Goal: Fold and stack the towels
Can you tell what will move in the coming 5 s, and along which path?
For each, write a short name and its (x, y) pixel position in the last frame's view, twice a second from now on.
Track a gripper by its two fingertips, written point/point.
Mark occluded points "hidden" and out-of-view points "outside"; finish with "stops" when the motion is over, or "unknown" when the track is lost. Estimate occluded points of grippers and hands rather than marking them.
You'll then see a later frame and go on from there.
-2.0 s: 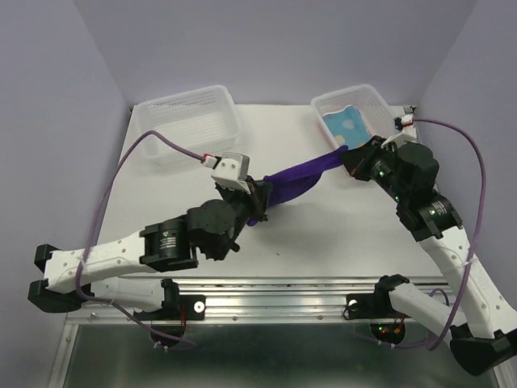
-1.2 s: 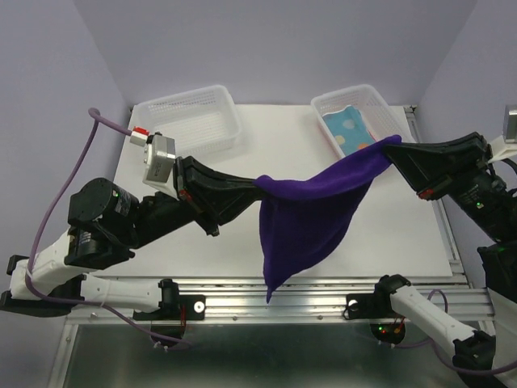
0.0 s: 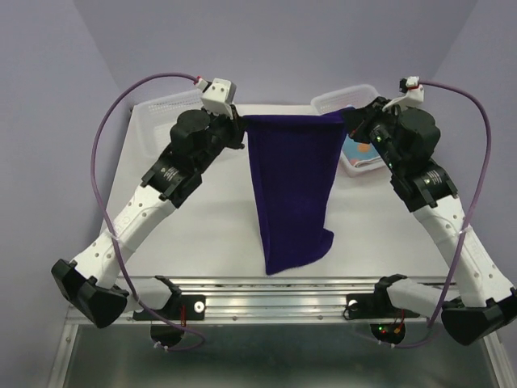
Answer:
purple towel: (295, 188) (295, 132) (310, 153) (304, 190) (296, 183) (292, 180) (292, 187) (293, 199) (293, 204) stops
robot's left gripper: (248, 119)/(248, 119) (241, 77)/(241, 77) (233, 119)/(233, 119) (246, 119)/(246, 119) (254, 112)/(254, 112) (250, 113)/(250, 113) (256, 134)/(256, 134) (261, 161)/(261, 161) (255, 186)/(255, 186) (256, 211)/(256, 211) (251, 227)/(264, 229)
robot's right gripper: (347, 109)/(347, 109) (375, 67)/(375, 67) (387, 90)/(387, 90) (387, 98)/(387, 98) (337, 102)/(337, 102) (325, 116)/(325, 116) (332, 124)/(333, 124) (334, 165)/(334, 165) (333, 189)/(333, 189) (331, 213)/(331, 213) (322, 229)/(335, 235)

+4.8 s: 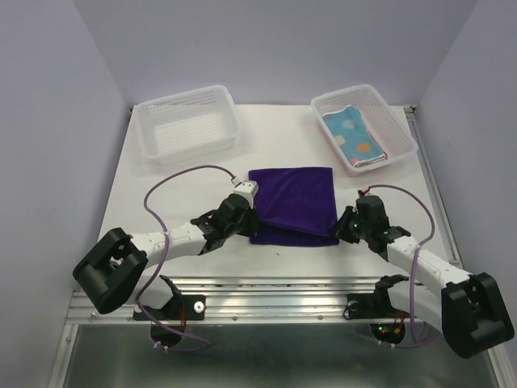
purple towel: (293, 207) (294, 207) (294, 207) (290, 219) (287, 227) (287, 229) (287, 229) (287, 228) (286, 227) (286, 233) (286, 238)
robot's left gripper: (257, 223)/(258, 223) (243, 224)/(268, 228) (252, 189)/(277, 190) (254, 220)/(278, 221) (241, 216)/(266, 215) (232, 196)/(255, 194) (242, 189)/(247, 188) (244, 187)/(244, 187) (239, 184)/(239, 184) (246, 227)/(246, 227) (248, 235)/(248, 235)
robot's right gripper: (329, 231)/(330, 231) (319, 226)/(340, 234) (308, 206)/(329, 212) (303, 226)/(323, 232) (304, 221)/(326, 225) (315, 197)/(339, 203) (321, 192)/(337, 196) (320, 188)/(320, 188) (318, 177)/(318, 177) (324, 213)/(324, 213) (328, 226)/(328, 226)

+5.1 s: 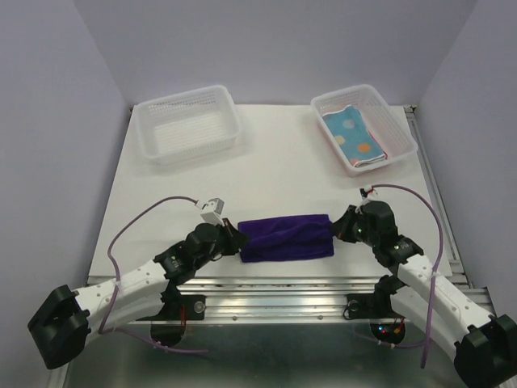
purple towel: (286, 238) (287, 240) (288, 241) (288, 241) (288, 241) (292, 235) (313, 221) (353, 200) (376, 194) (389, 175) (377, 159)
robot's left gripper: (248, 236)/(248, 236) (235, 255)/(255, 251) (227, 249)/(249, 245) (223, 246)/(246, 242) (221, 246)/(244, 242) (220, 243)/(243, 239) (217, 238)/(240, 233) (213, 226)/(237, 219) (202, 218)/(227, 208) (196, 216)/(222, 205) (195, 215)/(220, 204)
robot's right gripper: (328, 227)/(328, 227) (326, 238)/(336, 243) (319, 226)/(340, 233) (316, 236)/(335, 240) (320, 237)/(323, 237) (327, 221)/(329, 221) (341, 197)/(343, 195) (370, 167)/(371, 165) (400, 164)/(400, 162) (394, 136)/(395, 134) (368, 125)/(369, 124)

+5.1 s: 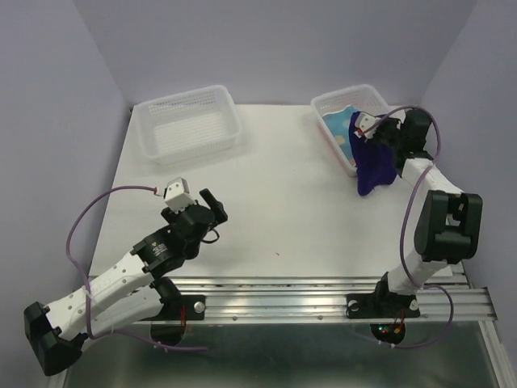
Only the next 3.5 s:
purple towel: (374, 155) (369, 148) (362, 138) (357, 134) stops
robot's left gripper: (195, 215)/(220, 203) (193, 214)/(218, 202) (190, 214)/(214, 201) (188, 213)/(213, 200) (188, 213)/(212, 199) (187, 213)/(211, 199) (191, 206)/(217, 193) (194, 206)/(219, 193)
robot's right gripper: (367, 119)/(368, 117) (362, 115)/(362, 113) (355, 106)/(356, 105) (348, 107)/(349, 105) (346, 105)/(347, 104) (336, 110)/(352, 89) (343, 89)/(368, 78) (375, 148)/(396, 163)

